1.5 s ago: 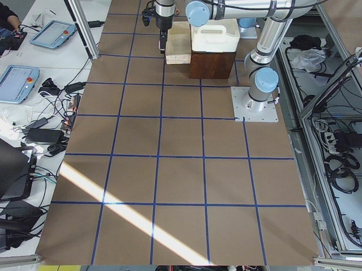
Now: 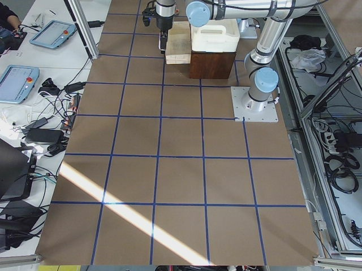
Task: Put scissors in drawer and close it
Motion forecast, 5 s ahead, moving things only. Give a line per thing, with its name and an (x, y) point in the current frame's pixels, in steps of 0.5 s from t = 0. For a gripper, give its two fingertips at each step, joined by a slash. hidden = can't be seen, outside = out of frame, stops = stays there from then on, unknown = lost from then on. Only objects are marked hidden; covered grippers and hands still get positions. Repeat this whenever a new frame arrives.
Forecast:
robot's right gripper: outside (177, 5)/(167, 3) (178, 6)/(168, 5) (179, 7)/(169, 6) (177, 8)/(172, 7) (174, 4)/(170, 3) outside outside (167, 7)/(163, 7) (173, 25)/(168, 25) (175, 35)/(170, 34)

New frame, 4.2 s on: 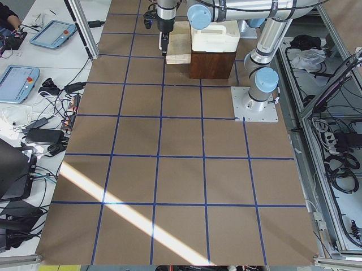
orange-handled scissors: hidden hidden (175, 37) (175, 38) (176, 40) (176, 41) (176, 43) stops
robot's left gripper: (164, 56)/(165, 45) (165, 56)/(165, 45) (165, 56)/(166, 44) (166, 56)/(167, 44) (166, 57)/(167, 45) (165, 59)/(166, 47) (166, 60)/(167, 48) (167, 61)/(167, 49) (167, 62)/(167, 50) (165, 64)/(166, 53) (158, 64)/(158, 53)
robot's right gripper: (171, 18)/(166, 18) (174, 31)/(169, 31) (177, 37)/(172, 36) (179, 38)/(174, 37) (180, 40)/(175, 39) (179, 42)/(175, 41) (179, 43)/(175, 42) (179, 44)/(175, 43) (182, 42)/(170, 40) (177, 29)/(164, 26) outside

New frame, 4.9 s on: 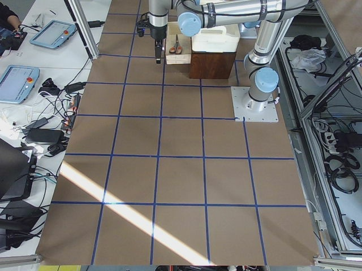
orange-handled scissors: (176, 46) (176, 46) (176, 46) (176, 46) (176, 46) (176, 46) (176, 46) (177, 46) (180, 46) (183, 46) (186, 46)
wooden drawer with white handle: (179, 43) (179, 43) (179, 43) (179, 43) (179, 43) (179, 43) (179, 43) (181, 43) (184, 43) (187, 43) (190, 43)
robot's left gripper: (159, 64)/(159, 53) (152, 58)/(152, 47) (148, 50)/(148, 40) (147, 50)/(147, 40) (149, 54)/(149, 44) (154, 56)/(153, 47) (158, 55)/(157, 46) (161, 54)/(160, 46) (164, 53)/(163, 44) (167, 53)/(166, 44) (170, 54)/(169, 46)
robot's right gripper: (171, 2)/outside outside outside outside stops

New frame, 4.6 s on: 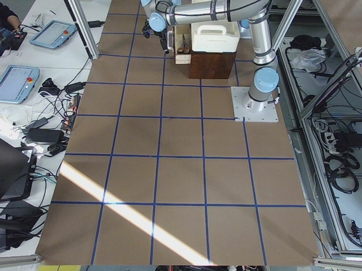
wooden drawer with white handle: (188, 43) (191, 43) (194, 43) (197, 43) (200, 43) (201, 43) stops
robot's left gripper: (168, 53)/(167, 45) (172, 54)/(170, 46) (175, 54)/(174, 46) (178, 54)/(177, 47) (181, 54)/(179, 47) (183, 54)/(181, 47) (184, 54)/(183, 47) (185, 54)/(184, 47) (185, 54)/(184, 47) (177, 52)/(176, 44) (156, 46)/(155, 36)

